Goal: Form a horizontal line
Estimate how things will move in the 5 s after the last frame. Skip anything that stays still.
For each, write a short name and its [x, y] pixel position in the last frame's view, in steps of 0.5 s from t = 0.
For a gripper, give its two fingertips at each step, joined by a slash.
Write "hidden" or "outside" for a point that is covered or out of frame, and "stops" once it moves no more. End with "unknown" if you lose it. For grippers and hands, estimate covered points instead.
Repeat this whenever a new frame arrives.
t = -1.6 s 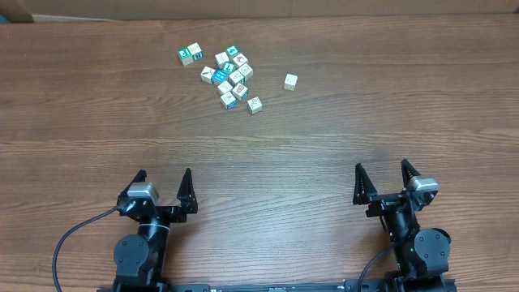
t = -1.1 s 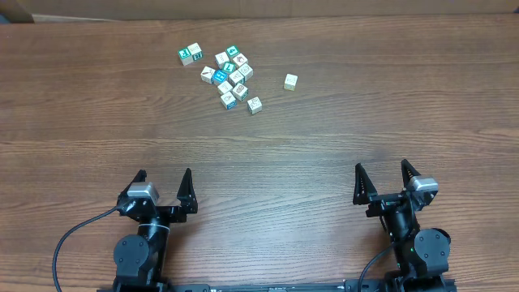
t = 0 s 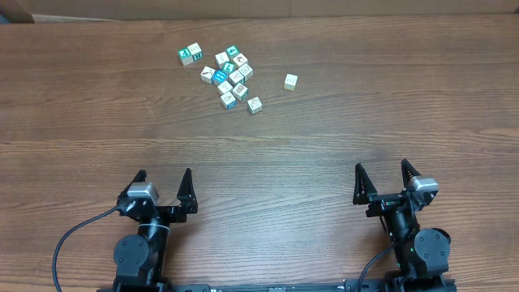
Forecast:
robot's left gripper: [144, 172]/[185, 170] [144, 172]/[185, 170] [144, 172]/[185, 170] [144, 172]/[185, 170] [144, 172]/[185, 170] [144, 172]/[185, 170] [144, 172]/[185, 170] [144, 172]/[185, 170] [144, 172]/[185, 170] [144, 172]/[185, 170] [106, 164]/[154, 171]

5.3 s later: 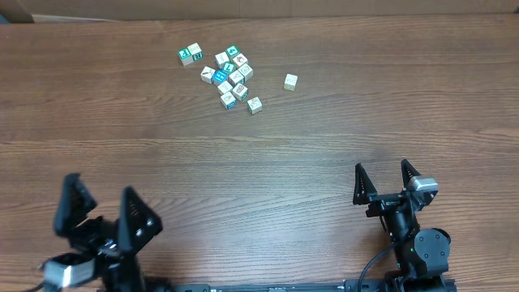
robot's left gripper: [70, 175]/[121, 184] [3, 115]/[75, 128] outside outside [178, 17]/[205, 15] [216, 53]/[231, 52] [212, 60]/[226, 56] [214, 58]/[227, 54] [216, 61]/[225, 58] [212, 44]/[220, 43] [196, 24]/[207, 22]

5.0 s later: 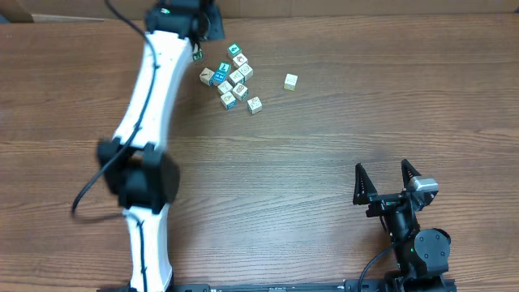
robot's left gripper: [196, 24]/[207, 22] [186, 52]/[198, 50] [242, 125]/[252, 125] [246, 142]/[254, 141] [240, 139]/[251, 138] [241, 139]/[252, 138] [243, 138]/[252, 137] [240, 138]/[255, 137] [243, 137]/[252, 136] [243, 136]/[252, 135] [237, 130]/[254, 129]

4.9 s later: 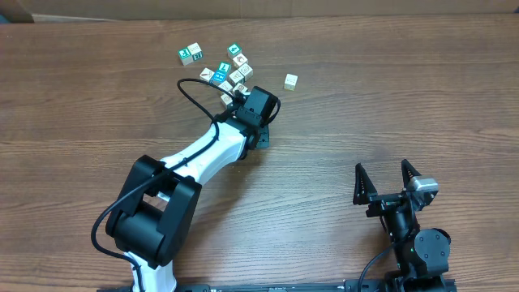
white letter block: hidden [255, 105] [255, 105] [262, 103] [269, 100] [276, 97] [276, 97] hidden [275, 82] stops
robot's left gripper: [239, 134]/[257, 133] [238, 75]/[239, 75] [242, 107]/[242, 107] [245, 111]/[245, 111] [252, 108]/[252, 108] [269, 85]/[269, 85] [268, 96]/[268, 96] [279, 108]/[279, 108] [271, 89]/[271, 89] [258, 60]/[258, 60] outside

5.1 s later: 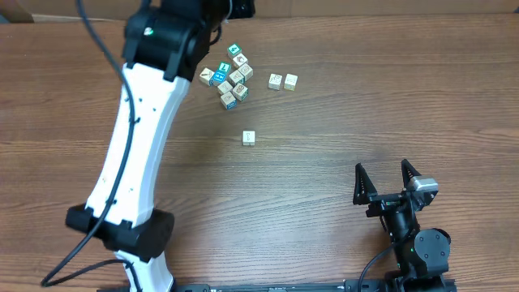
robot's left gripper: outside outside [205, 13]/[224, 12] [221, 61]/[239, 63] [226, 64]/[240, 66] [228, 71]/[242, 74] [231, 77]/[246, 81] [232, 78]/[247, 82] [233, 67]/[250, 72] [233, 66]/[249, 71] [234, 70]/[247, 75]

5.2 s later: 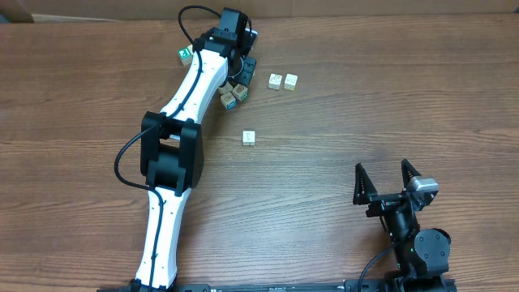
white letter block: hidden hidden hidden hidden hidden hidden hidden hidden hidden [199, 103] [198, 120]
robot's left gripper: [237, 71]/[244, 73] [231, 76]/[246, 81] [233, 75]/[246, 80] [229, 69]/[245, 74] [228, 73]/[244, 78] [232, 77]/[242, 81] [234, 64]/[241, 67] [227, 30]/[235, 32] [199, 57]/[208, 56] [194, 90]/[203, 89] [193, 125]/[201, 123]

